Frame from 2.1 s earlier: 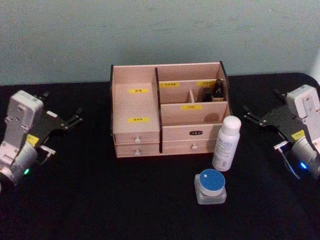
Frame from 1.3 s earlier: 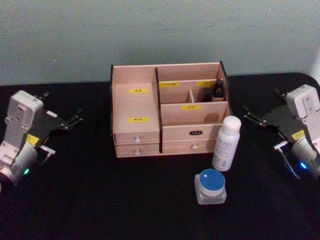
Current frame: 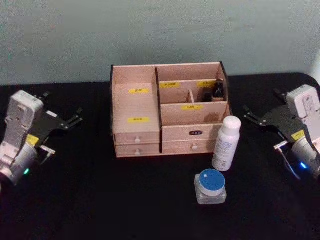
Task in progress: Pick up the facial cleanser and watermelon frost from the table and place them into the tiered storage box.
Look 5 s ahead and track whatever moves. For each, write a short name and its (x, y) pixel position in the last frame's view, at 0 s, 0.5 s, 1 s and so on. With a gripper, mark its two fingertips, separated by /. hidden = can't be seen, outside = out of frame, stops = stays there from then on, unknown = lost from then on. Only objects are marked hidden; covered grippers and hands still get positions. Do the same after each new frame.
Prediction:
robot's right gripper: (246, 108)/(275, 91) (247, 107)/(276, 91) (255, 120)/(284, 103) (251, 143)/(279, 126) (232, 147)/(259, 130) (221, 143)/(248, 127) (215, 144)/(241, 129) (215, 143)/(241, 128) (213, 142)/(239, 128) (212, 143)/(238, 127) (215, 140)/(235, 129)

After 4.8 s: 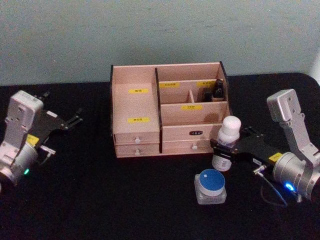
white spray bottle: (226, 143) (226, 143) (226, 142) (226, 141) (223, 131) (215, 108) (207, 86) (196, 74) (187, 72) (184, 74) (182, 83)
robot's right gripper: (213, 142)/(237, 128) (217, 139)/(233, 130) (217, 139)/(233, 130) (217, 139)/(232, 130) (217, 127)/(233, 117) (214, 88)/(231, 78) (199, 74)/(215, 65) (185, 68)/(200, 59) (178, 66)/(193, 57) (174, 69)/(189, 60) (172, 78)/(186, 69)

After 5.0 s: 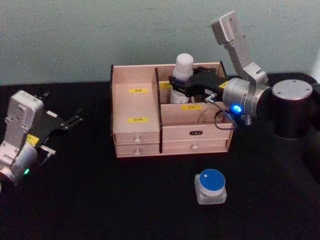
white spray bottle: (182, 83) (182, 89) stops
robot's right gripper: (172, 78)/(186, 69) (173, 85)/(187, 77) (173, 89)/(187, 80) (170, 91)/(189, 79) (168, 92)/(192, 77) (173, 85)/(197, 70) (187, 117)/(209, 97) (197, 166)/(216, 141) (206, 190)/(224, 163) (206, 191)/(223, 164) (203, 192)/(220, 165)

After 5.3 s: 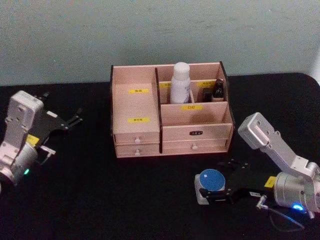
clear jar with blue lid: (210, 187) (210, 187) (210, 187) (210, 187) (210, 187) (199, 161) (178, 125) (161, 107) (148, 102) (135, 97) (135, 99)
robot's right gripper: (202, 191)/(220, 166) (202, 193)/(219, 168) (202, 193)/(219, 168) (204, 190)/(217, 171) (204, 189)/(216, 171) (194, 164)/(207, 144) (171, 125)/(184, 105) (146, 98)/(158, 80) (130, 92)/(142, 75) (128, 99)/(140, 83) (129, 102)/(141, 87)

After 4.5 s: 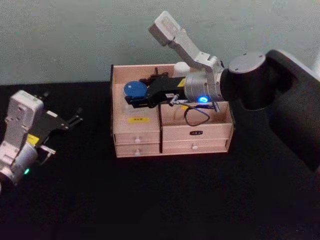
robot's right gripper: (128, 99)/(140, 83) (129, 102)/(141, 87) (128, 104)/(142, 85) (127, 105)/(144, 84) (124, 95)/(142, 73) (151, 83)/(174, 59) (222, 91)/(254, 75) (250, 104)/(284, 95) (247, 120)/(279, 112) stops

